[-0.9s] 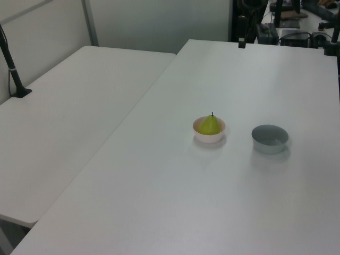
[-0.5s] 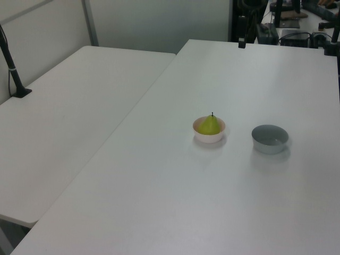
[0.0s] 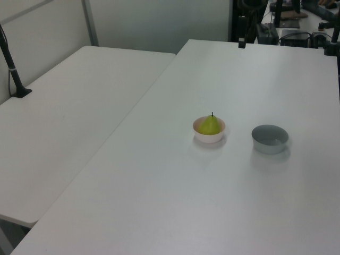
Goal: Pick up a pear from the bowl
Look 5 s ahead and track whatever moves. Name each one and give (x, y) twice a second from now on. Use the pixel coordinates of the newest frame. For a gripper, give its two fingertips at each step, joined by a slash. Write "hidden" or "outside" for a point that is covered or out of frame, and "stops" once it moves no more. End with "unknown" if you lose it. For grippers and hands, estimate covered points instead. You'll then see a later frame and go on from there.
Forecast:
green pear: (209, 127) (209, 127) (209, 127) (209, 127) (209, 127) (209, 127) (209, 127) (209, 127) (209, 127) (209, 127) (207, 120)
gripper: (250, 38)/(242, 48) (250, 38)/(242, 48) (250, 39)/(242, 49) (239, 51)/(233, 62) (224, 73)/(219, 86) (216, 100)/(212, 114) (213, 113)/(210, 128) (212, 118)/(210, 132) (211, 121)/(210, 131) (211, 121)/(209, 131) (210, 116)/(207, 126)

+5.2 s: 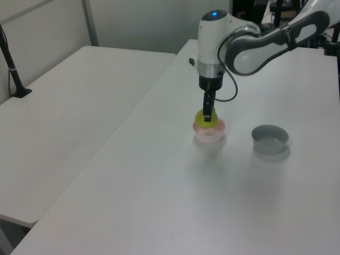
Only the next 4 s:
green pear: (207, 117) (213, 90) (224, 74) (230, 63) (228, 74) (225, 87) (224, 91) stops
gripper: (209, 111)/(207, 121) (216, 84)/(214, 93) (225, 68)/(223, 76) (237, 51)/(236, 59) (230, 69)/(228, 77) (227, 86)/(225, 93) (227, 84)/(224, 94) (224, 68)/(221, 80) (243, 45)/(237, 58)

